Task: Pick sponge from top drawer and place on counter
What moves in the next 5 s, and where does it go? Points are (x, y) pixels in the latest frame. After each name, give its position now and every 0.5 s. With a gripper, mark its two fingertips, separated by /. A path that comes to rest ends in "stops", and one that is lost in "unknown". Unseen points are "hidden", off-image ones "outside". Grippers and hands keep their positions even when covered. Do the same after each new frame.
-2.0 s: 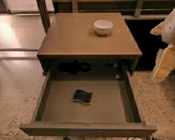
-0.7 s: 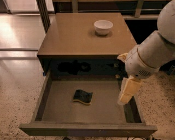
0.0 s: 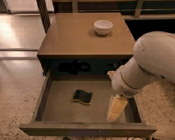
robot gripper: (108, 73)/(110, 120) (102, 73)/(105, 115) (98, 72)/(101, 110) (93, 73)/(96, 111) (82, 77)/(86, 112) (82, 78)/(85, 113) (82, 82)/(84, 116) (82, 88)/(83, 120) (82, 85)/(82, 116) (80, 89)/(80, 113) (79, 92)/(79, 110)

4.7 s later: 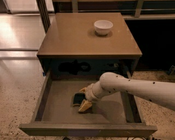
dark green and yellow sponge: (82, 100) (82, 100) (83, 101) (78, 92) (69, 75) (61, 61) (56, 49) (57, 50) (62, 47) (67, 44) (66, 43)
robot gripper: (80, 91)/(80, 111) (79, 92)/(79, 109) (78, 93)/(78, 107) (73, 84)/(74, 98) (63, 68)/(66, 82) (54, 55)/(59, 68) (48, 43)/(54, 56) (49, 43)/(55, 56) (55, 40)/(60, 52) (59, 38)/(64, 49) (59, 37)/(64, 48)

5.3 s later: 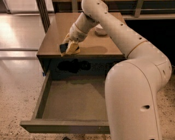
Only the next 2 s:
dark green and yellow sponge: (69, 49) (70, 48) (73, 45) stops
robot gripper: (63, 43)/(67, 54) (63, 43)/(67, 53) (67, 40)/(70, 49) stops

